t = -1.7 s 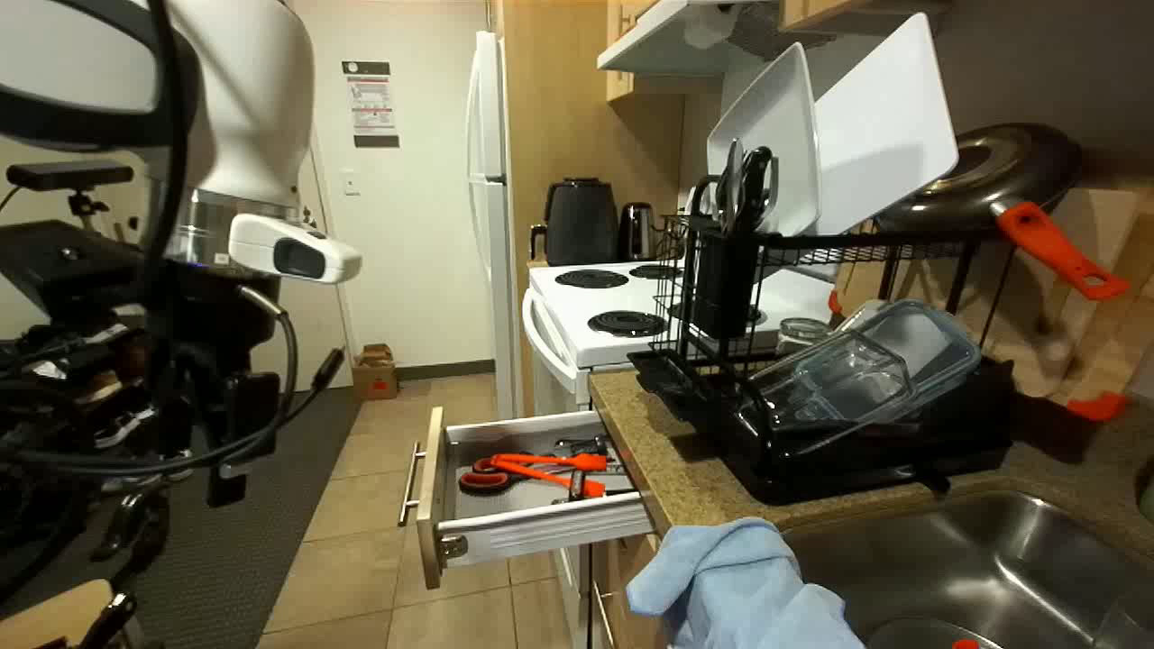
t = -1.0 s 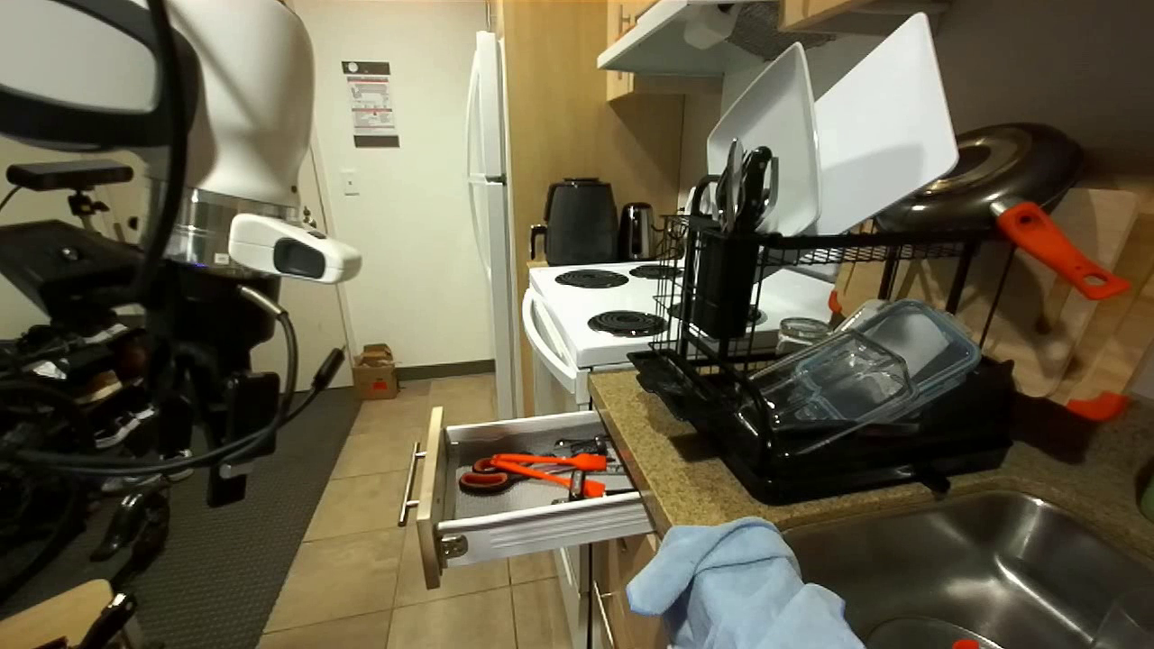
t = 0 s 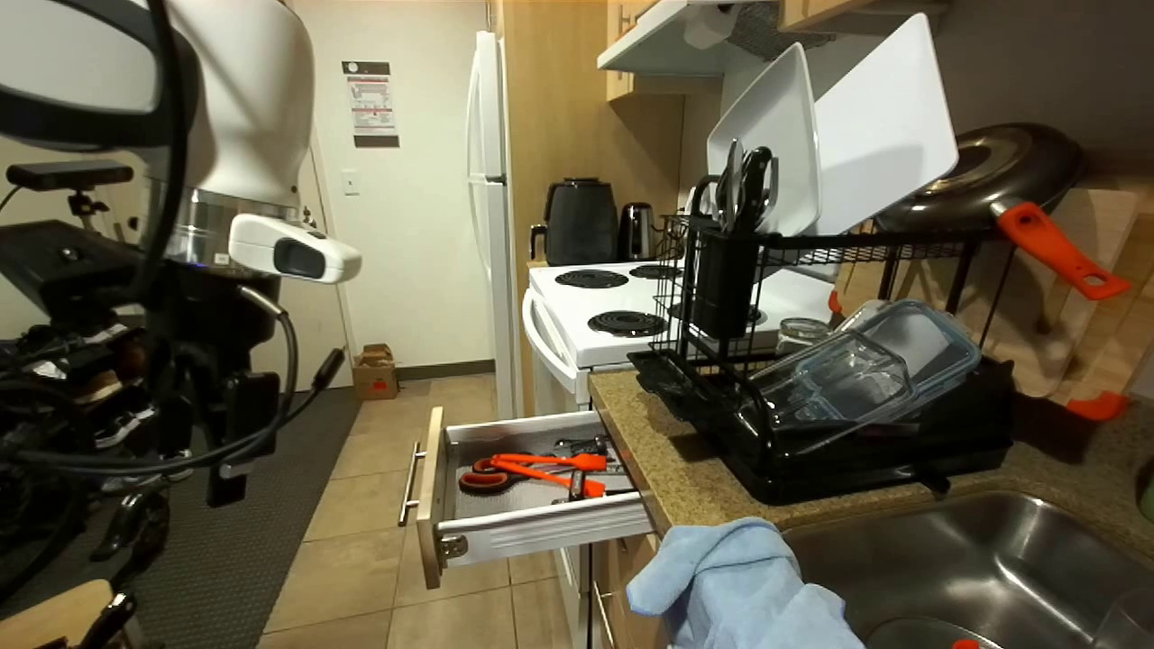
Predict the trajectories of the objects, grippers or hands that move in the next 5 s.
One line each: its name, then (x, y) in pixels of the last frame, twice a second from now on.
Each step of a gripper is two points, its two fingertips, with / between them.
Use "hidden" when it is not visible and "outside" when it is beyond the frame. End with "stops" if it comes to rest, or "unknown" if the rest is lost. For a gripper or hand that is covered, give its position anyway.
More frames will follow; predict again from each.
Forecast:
gripper: (221, 503)/(174, 456) (221, 503)/(174, 456) (221, 503)/(174, 456) (250, 490)/(197, 450) (320, 421)/(254, 408) (336, 397)/(266, 394) (342, 408)/(272, 414) (371, 401)/(302, 423) (409, 344)/(350, 379) (425, 311)/(386, 349) (427, 318)/(411, 354)

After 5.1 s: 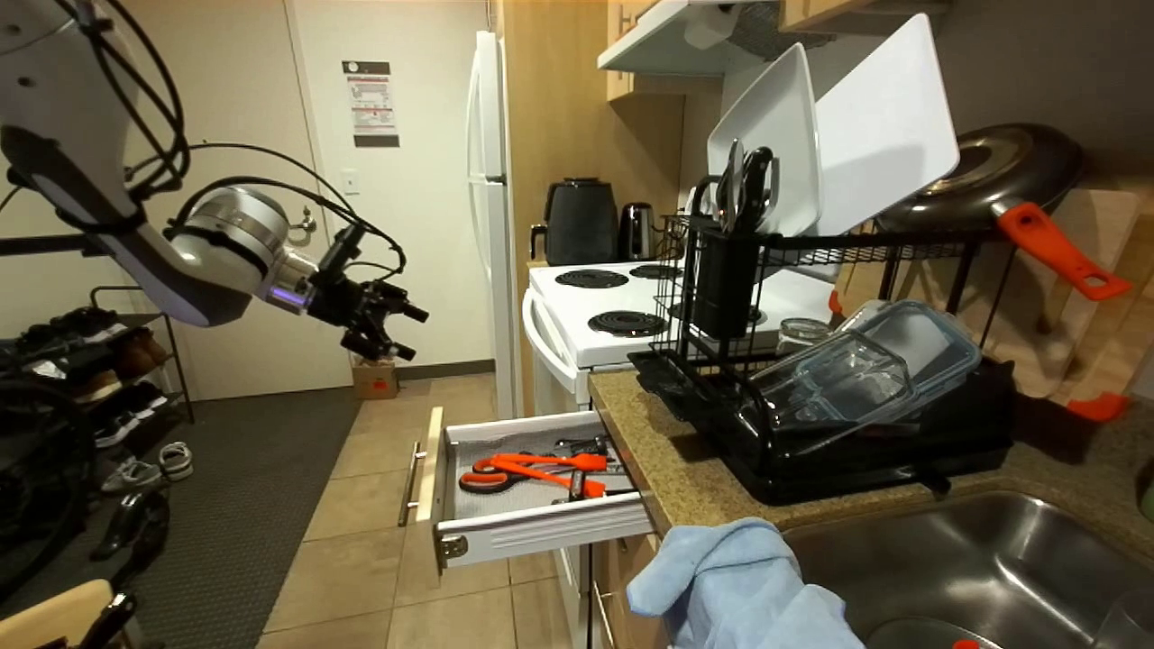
gripper: (427, 319)/(414, 354) (420, 344)/(419, 378) (416, 375)/(413, 418) (413, 389)/(414, 434) (406, 417)/(407, 463) (396, 435)/(397, 482) (399, 455)/(399, 484) (398, 473)/(399, 479) (404, 470)/(404, 470) (419, 457)/(419, 457) (428, 455)/(428, 455)

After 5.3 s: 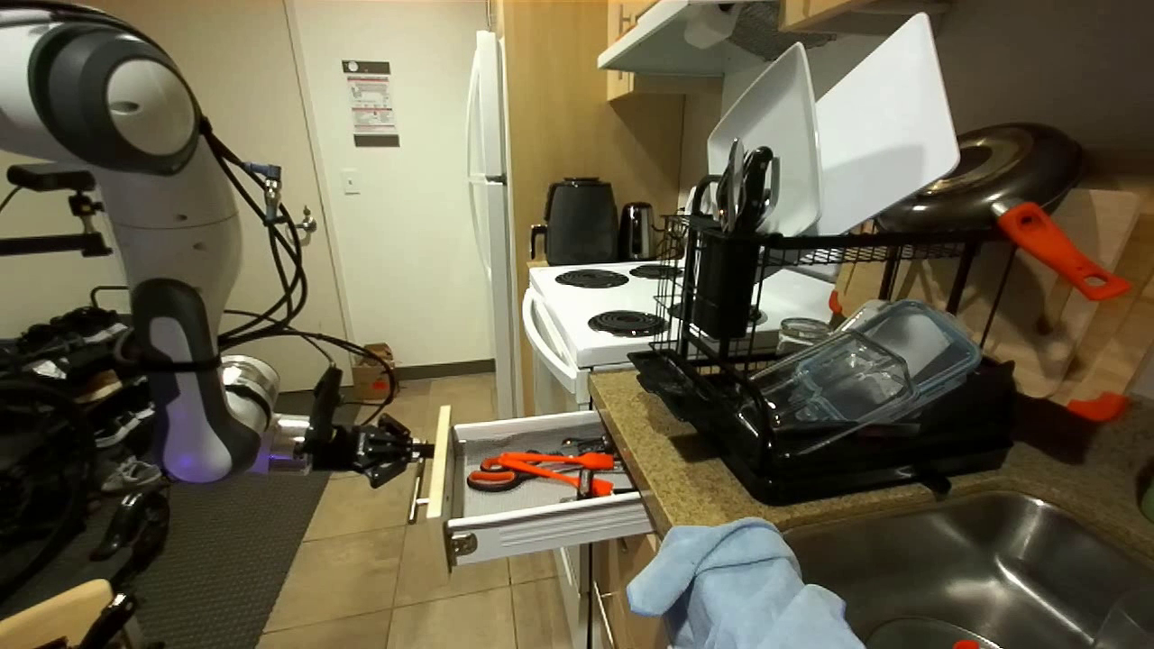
white drawer with wooden front: (537, 489) (553, 486) (568, 483) (584, 481) stops
gripper: (435, 450)/(435, 451) (458, 435)/(457, 435) (478, 435)/(478, 435) (498, 435)/(497, 435) (508, 434)/(508, 435) (502, 425)/(498, 442) (472, 403)/(466, 442) (472, 408)/(472, 431) (477, 424)/(477, 424) (473, 432)/(474, 432) (487, 429)/(487, 429)

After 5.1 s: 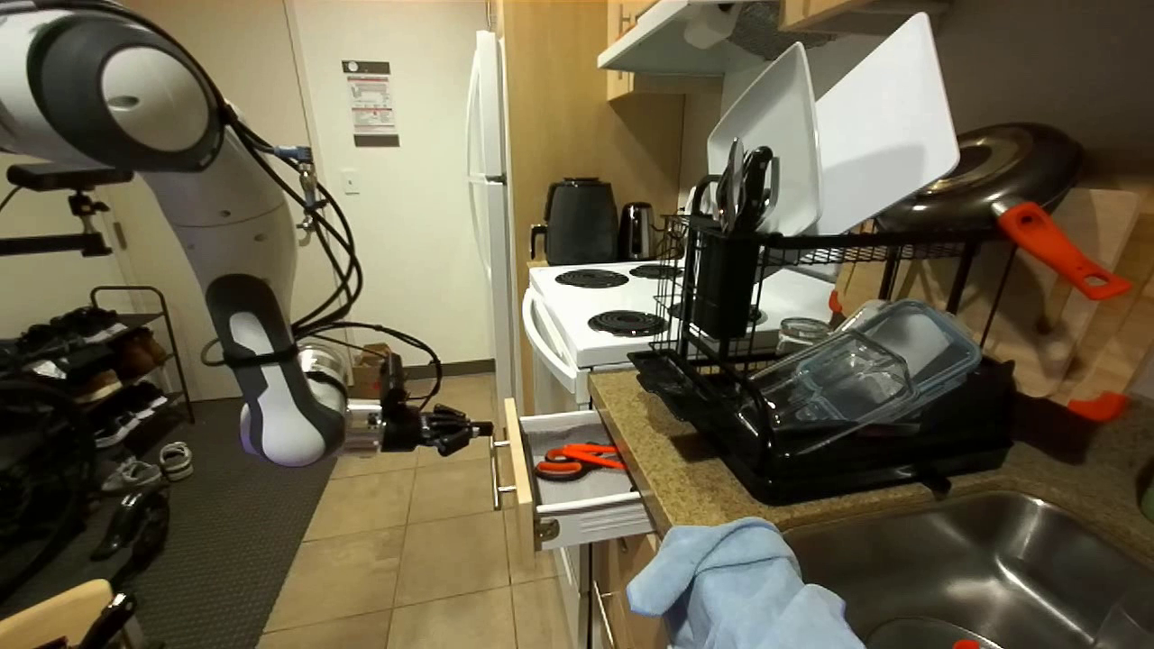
white drawer with wooden front: (591, 480) (591, 480) (601, 479) (610, 478) (618, 477) (627, 476) (635, 474) (649, 471) stops
gripper: (491, 428)/(491, 428) (504, 435)/(504, 436) (518, 440)/(518, 440) (530, 446)/(530, 446) (535, 446)/(534, 446) (545, 443)/(544, 444) (562, 442)/(562, 442) (585, 444)/(585, 444) (595, 440)/(595, 440) (577, 451)/(577, 452) (524, 466)/(524, 467)

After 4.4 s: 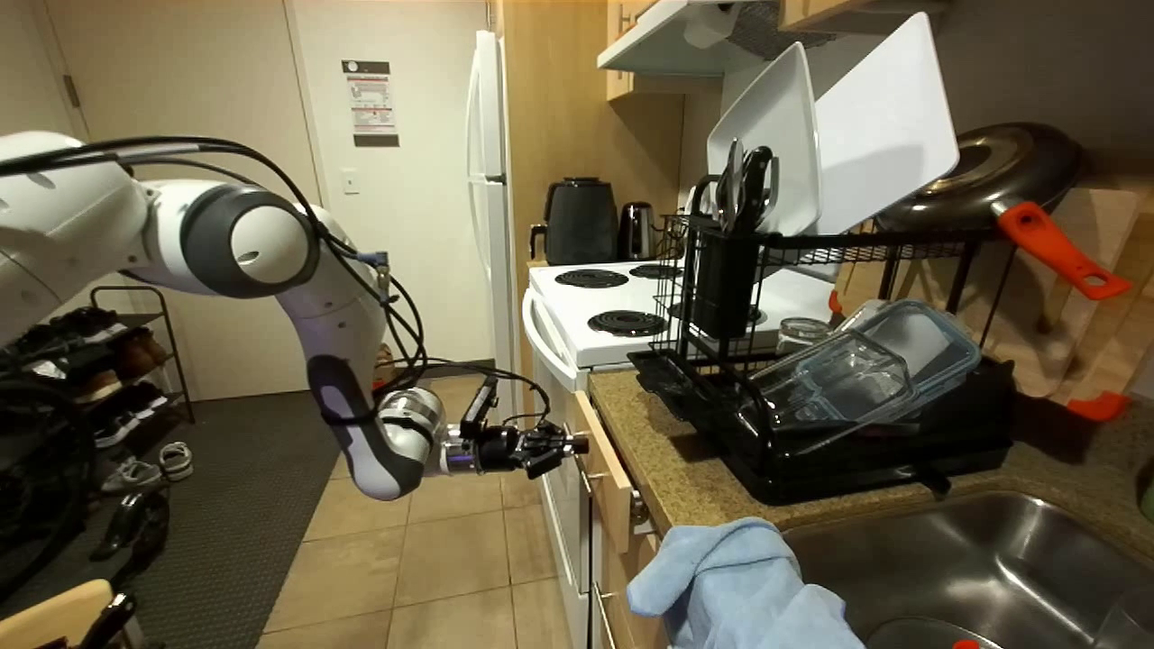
gripper: (588, 445)/(588, 446) (532, 466)/(532, 466) (514, 453)/(513, 463) (514, 452)/(512, 466) (508, 450)/(505, 480) (509, 481)/(507, 498) (520, 513)/(520, 513) (547, 537)/(547, 538) (574, 552)/(574, 552) (610, 549)/(610, 549) (645, 514)/(645, 515)

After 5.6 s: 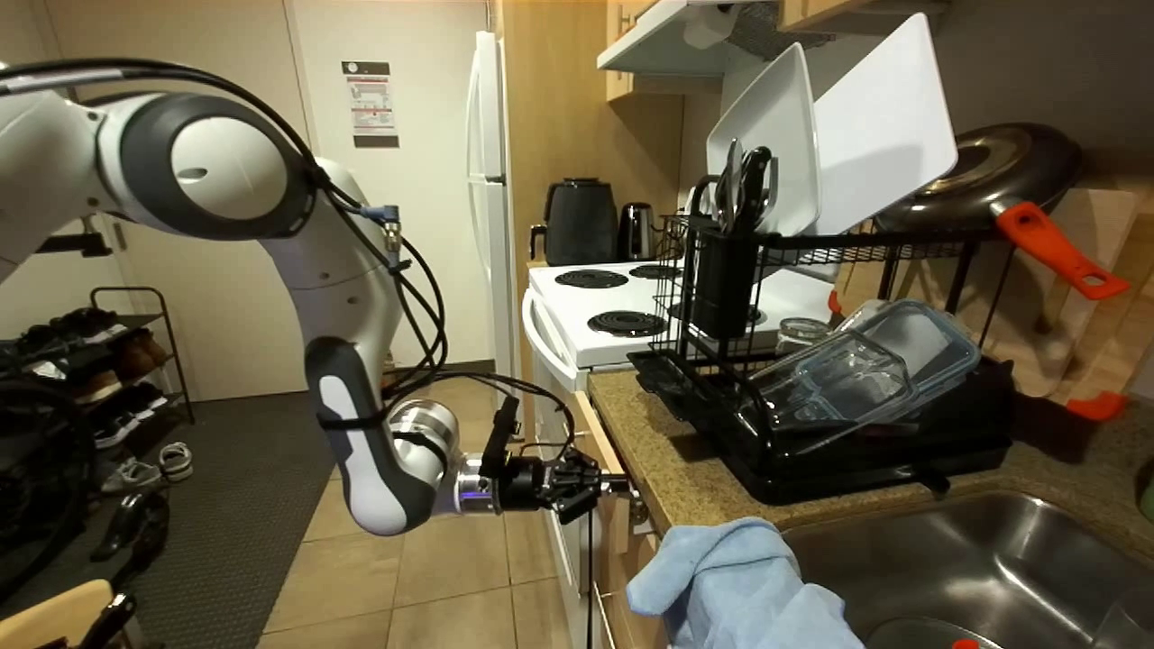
gripper: (629, 482)/(629, 482) (604, 432)/(604, 433) (579, 421)/(579, 422) (566, 439)/(566, 439) (568, 448)/(568, 448) (568, 458)/(568, 458) (569, 479)/(569, 479) (586, 494)/(586, 494) (593, 493)/(593, 494) (618, 535)/(618, 536) (661, 601)/(661, 602)

